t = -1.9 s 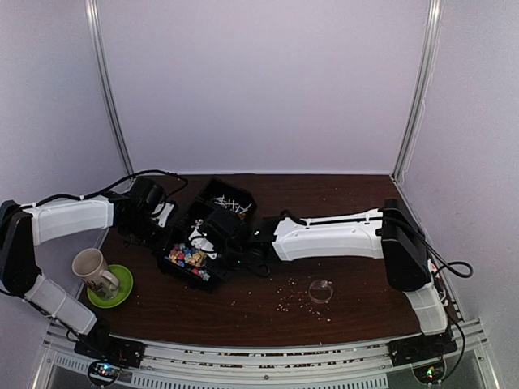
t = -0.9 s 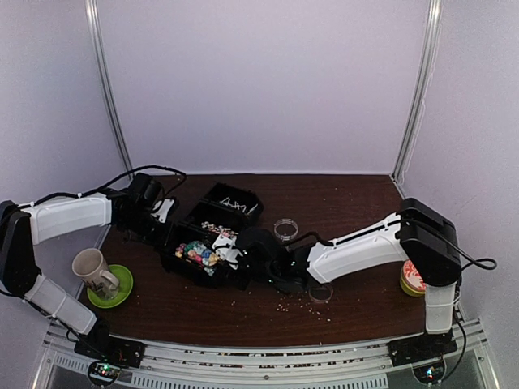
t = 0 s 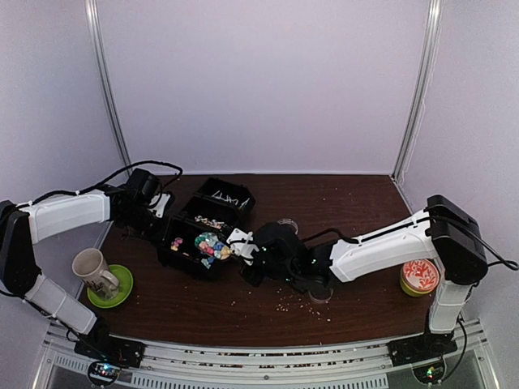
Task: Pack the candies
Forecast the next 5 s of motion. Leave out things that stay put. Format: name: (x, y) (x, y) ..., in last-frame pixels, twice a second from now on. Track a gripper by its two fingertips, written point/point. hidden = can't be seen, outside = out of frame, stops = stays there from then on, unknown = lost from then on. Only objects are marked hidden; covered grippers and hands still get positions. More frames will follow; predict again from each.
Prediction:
metal scoop: (222, 249) (219, 235) (232, 221) (267, 208) (295, 206) (309, 224) (312, 225) (313, 228) stops
colourful star candies: (212, 246) (210, 232) (224, 217) (259, 203) (287, 201) (301, 220) (303, 222) (305, 226) (305, 229) (303, 230) (300, 232)
robot's right gripper: (233, 256)/(234, 254) (231, 244)/(232, 242) (244, 231)/(245, 230) (277, 213)/(278, 212) (306, 214)/(308, 213) (318, 231)/(320, 230) (322, 232)/(324, 231) stops

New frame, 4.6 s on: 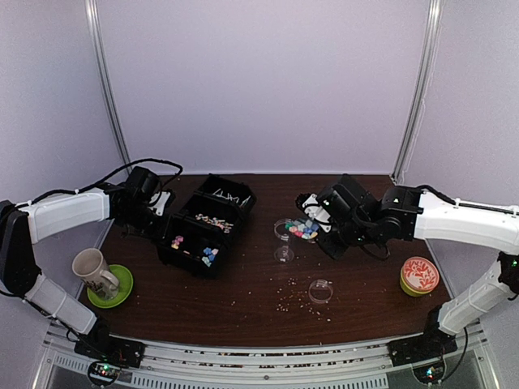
metal scoop: (311, 231) (311, 231) (311, 232) (311, 232) (311, 231) (298, 227) (269, 231) (238, 243) (222, 256) (211, 261) (200, 260)
colourful star candies: (302, 230) (299, 233) (288, 245) (285, 250) stops
robot's right gripper: (321, 235)/(322, 234) (321, 235)/(322, 233) (321, 235)/(322, 233) (322, 234)/(323, 233) (323, 233)/(324, 231) (314, 228)/(315, 226) (284, 227)/(285, 225) (250, 239)/(251, 237) (241, 252)/(241, 250) (230, 259)/(231, 257) (213, 256)/(213, 254)

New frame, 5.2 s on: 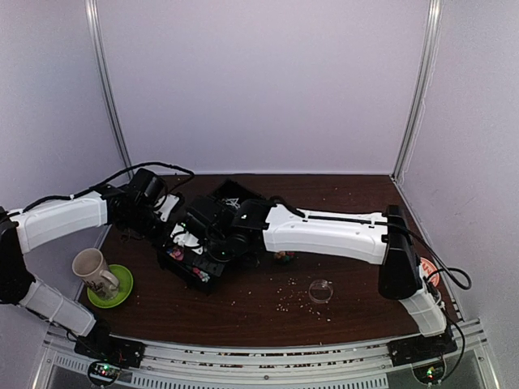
metal scoop: (195, 259) (200, 254) (206, 248) (213, 242) (230, 231) (263, 219) (288, 222) (303, 233) (308, 234) stops
robot's right gripper: (203, 259)/(204, 257) (200, 266)/(201, 264) (212, 263)/(213, 261) (222, 246)/(223, 245) (242, 233)/(243, 231) (276, 222)/(278, 220) (302, 227)/(304, 225) (314, 237)/(315, 236) (318, 234)/(319, 233) (321, 232)/(322, 231) (322, 231)/(323, 230)

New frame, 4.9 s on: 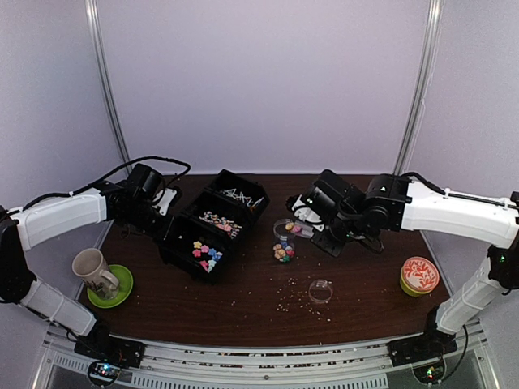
black three-compartment bin: (214, 226) (215, 227) (216, 231) (218, 232) (216, 234) (214, 236) (211, 238) stops
metal scoop: (309, 231) (310, 227) (309, 216) stops
pink swirl lollipops: (221, 224) (221, 225) (224, 229) (226, 230) (224, 231) (221, 233) (218, 236) stops
robot's left gripper: (174, 233)/(176, 234) (174, 233)/(176, 234) (176, 239)/(179, 240) (182, 243)/(185, 244) (179, 253)/(181, 253) (175, 256)/(180, 256) (171, 247)/(178, 247) (171, 211)/(182, 211) (179, 224)/(189, 226) (187, 231)/(194, 232) (189, 231)/(192, 231)
robot's right gripper: (321, 232)/(322, 230) (323, 229)/(324, 228) (323, 215)/(324, 213) stops

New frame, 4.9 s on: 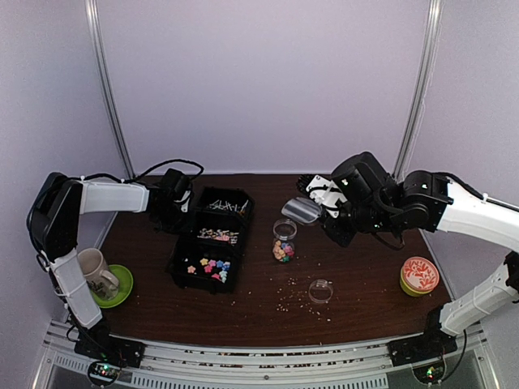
black three-compartment bin: (211, 238) (204, 240) (193, 243) (203, 249) (212, 232) (207, 236) (196, 253) (194, 253) (195, 252) (199, 258) (198, 262)
metal scoop: (308, 214) (304, 214) (295, 219) (290, 213) (293, 205) (286, 217) (257, 241) (237, 254) (231, 255) (222, 255) (213, 258)
pink swirl lollipops: (218, 236) (211, 237) (202, 243) (211, 249) (220, 229) (211, 233) (200, 249) (201, 249) (206, 250) (208, 257) (201, 258)
robot's left gripper: (189, 231)/(192, 231) (185, 227)/(187, 227) (169, 230)/(172, 230) (180, 240)/(182, 240) (197, 239)/(198, 238) (188, 231)/(190, 231) (176, 244)/(178, 244) (181, 234)/(183, 234) (185, 234)/(187, 235) (189, 239)/(191, 240) (187, 242)/(189, 243)
robot's right gripper: (321, 218)/(323, 216) (318, 218)/(319, 217) (308, 224)/(309, 222) (305, 220)/(306, 218) (312, 212)/(313, 210) (302, 221)/(303, 219) (268, 238)/(269, 236) (249, 250)/(250, 248) (252, 253)/(252, 251) (243, 256)/(244, 254) (232, 258)/(233, 256)

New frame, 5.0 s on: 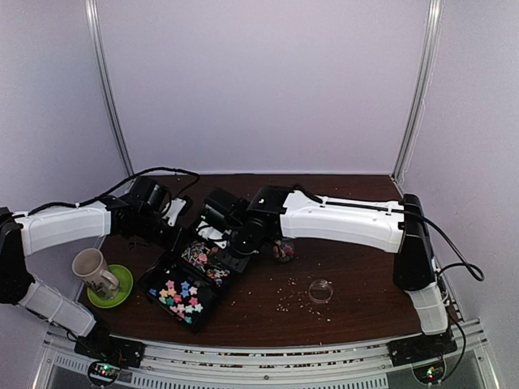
black three-compartment bin: (198, 262) (196, 259) (200, 248) (201, 247) (204, 249) (206, 247) (203, 249) (201, 254) stops
metal scoop: (212, 258) (208, 259) (207, 247) (209, 246) (216, 249) (226, 242) (237, 228) (263, 208) (296, 211) (310, 222) (309, 225)
pink swirl lollipops: (201, 258) (195, 254) (195, 242) (198, 240) (203, 244) (211, 238) (222, 222) (247, 200) (281, 205) (298, 218) (298, 222)
robot's left gripper: (187, 242)/(189, 243) (183, 241)/(186, 242) (184, 230)/(186, 231) (184, 231)/(187, 232) (186, 234)/(188, 235) (187, 230)/(189, 231) (185, 235)/(187, 235) stops
robot's right gripper: (231, 257)/(232, 256) (224, 259)/(225, 258) (225, 253)/(227, 251) (225, 256)/(226, 255) (227, 255)/(228, 254) (237, 250)/(239, 249) (249, 234)/(250, 233) (279, 213)/(280, 212) (308, 219)/(310, 218) (323, 227)/(324, 226) (322, 228)/(324, 227)

